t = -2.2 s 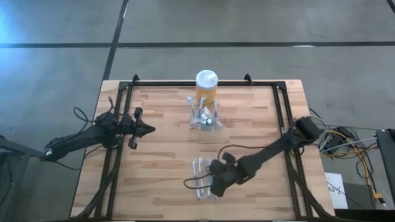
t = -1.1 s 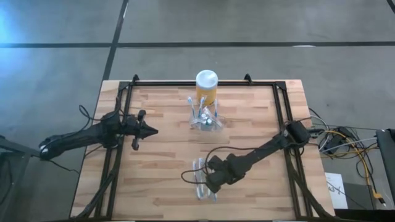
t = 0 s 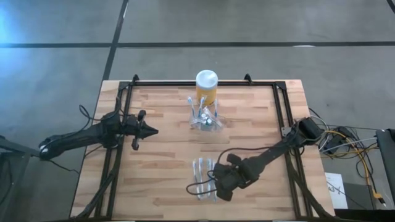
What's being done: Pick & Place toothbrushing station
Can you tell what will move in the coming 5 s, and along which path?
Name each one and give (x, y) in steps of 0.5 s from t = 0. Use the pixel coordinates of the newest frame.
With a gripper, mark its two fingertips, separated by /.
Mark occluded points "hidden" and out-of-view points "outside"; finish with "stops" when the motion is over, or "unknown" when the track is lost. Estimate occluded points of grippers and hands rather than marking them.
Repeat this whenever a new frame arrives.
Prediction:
robot's right gripper: (220, 179)/(221, 176) (218, 184)/(221, 174) (216, 184)/(219, 175) (211, 184)/(213, 178) (210, 185)/(213, 178) (210, 185)/(213, 178) (205, 181)/(208, 175) (209, 183)/(209, 182) (211, 181)/(215, 176) (210, 177)/(215, 171) (214, 176)/(219, 171)

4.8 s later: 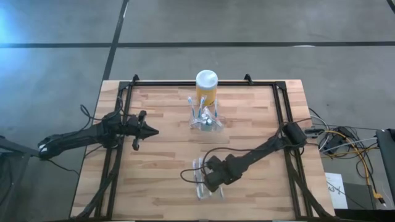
wrapped white and blue toothbrush: (218, 179) hidden hidden hidden (228, 155) (246, 138) (250, 136) (250, 136) (249, 134) (236, 125) (224, 118)
robot's right gripper: (214, 176)/(219, 171) (216, 178)/(221, 173) (215, 171)/(215, 171) (210, 165)/(210, 165) (227, 152)/(227, 152) (248, 136)/(248, 136) (250, 137)/(250, 136) (251, 137)/(251, 137) (253, 133)/(253, 133) (238, 124)/(238, 123) (222, 116)/(222, 116)

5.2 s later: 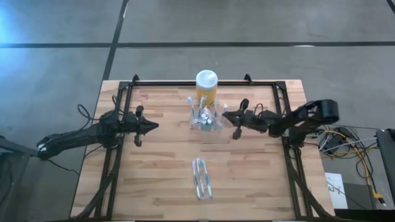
wrapped white and blue toothbrush: (222, 116) (217, 117) stops
robot's right gripper: (222, 113)/(223, 113) (217, 116)/(218, 116) (216, 117)/(216, 117) (216, 118)/(218, 114) (217, 124)/(219, 115) (220, 152)/(217, 142) (214, 158)/(213, 156) (211, 167)/(211, 167) (213, 170)/(213, 170) (210, 172)/(210, 172) (209, 171)/(210, 169)

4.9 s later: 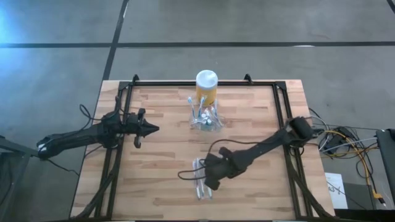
wrapped white and teal toothbrush: (207, 179) (207, 179) (207, 178) (213, 173) (211, 166) (201, 151) (193, 142) (189, 138) (189, 137) (188, 136) (184, 135)
robot's left gripper: (159, 129)/(159, 130) (159, 129)/(159, 130) (159, 129)/(159, 130) (159, 129)/(159, 130) (159, 129)/(159, 130) (157, 131)/(157, 132) (164, 126)/(163, 133) (177, 125)/(175, 136) (190, 127)/(188, 138) (191, 133)/(189, 140) (190, 137)/(189, 138)
robot's right gripper: (211, 170)/(211, 169) (204, 174)/(208, 168) (206, 174)/(209, 168) (211, 171)/(211, 169) (212, 164)/(213, 163) (195, 152)/(195, 151) (191, 138)/(191, 138) (188, 137)/(188, 136) stops

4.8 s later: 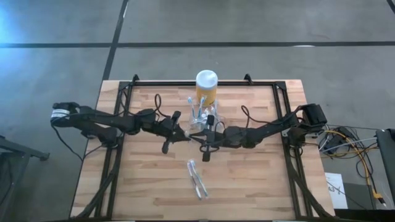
wrapped white and teal toothbrush: (188, 136) (178, 134) (168, 132) (158, 129) (173, 122) (187, 114) (194, 112) stops
robot's left gripper: (191, 136)/(190, 138) (181, 132)/(180, 134) (163, 127)/(163, 129) (164, 129)/(164, 130) (174, 123)/(174, 125) (189, 108)/(189, 110) (195, 107)/(195, 108) (196, 111)/(196, 112) (195, 111)/(196, 113) (194, 110)/(195, 115) (186, 105)/(190, 116)
robot's right gripper: (188, 135)/(188, 134) (196, 132)/(196, 131) (227, 128)/(227, 128) (244, 123)/(244, 123) (247, 124)/(247, 124) (244, 126)/(244, 126) (243, 126)/(243, 126) (242, 126)/(242, 126) stops

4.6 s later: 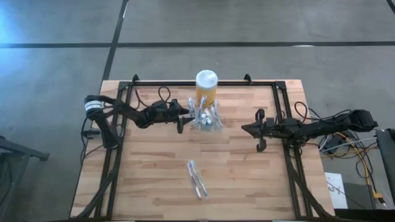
wrapped white and light blue toothbrush: (199, 178) (199, 178) (199, 178) (199, 178) (199, 178) (199, 178) (199, 178) (199, 178) (199, 178) (203, 175) (201, 167)
robot's left gripper: (193, 110)/(195, 116) (184, 105)/(189, 116) (171, 110)/(173, 118) (162, 122)/(162, 122) (158, 125)/(158, 126) (158, 127)/(158, 127) (158, 128)/(158, 128) stops
robot's right gripper: (241, 127)/(241, 127) (240, 128)/(240, 128) (240, 128)/(240, 128) (240, 130)/(240, 130) (239, 129)/(239, 129) (219, 143)/(219, 143) (200, 164)/(200, 164) (190, 178)/(191, 175) (194, 176)/(198, 170) (198, 173)/(200, 169) (196, 162)/(196, 161)

